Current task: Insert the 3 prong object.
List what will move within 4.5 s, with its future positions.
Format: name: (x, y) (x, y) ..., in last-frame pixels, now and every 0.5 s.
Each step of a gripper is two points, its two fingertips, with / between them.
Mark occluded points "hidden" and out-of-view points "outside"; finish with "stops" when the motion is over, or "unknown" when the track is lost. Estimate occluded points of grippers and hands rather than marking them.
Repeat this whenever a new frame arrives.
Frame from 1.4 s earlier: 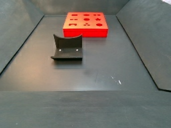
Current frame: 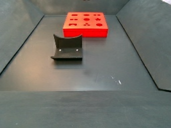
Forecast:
brown three-prong peg: (86, 0) (86, 4) (86, 8) (86, 11) (86, 12) (86, 14) (86, 17) (86, 22) stops
robot gripper: outside outside (81, 5)/(90, 4) (81, 9)/(90, 8) (81, 10)/(90, 9) (81, 12)/(90, 11) (81, 15)/(90, 14) (81, 20)/(89, 19) (81, 22)/(90, 20) (81, 22)/(90, 21)

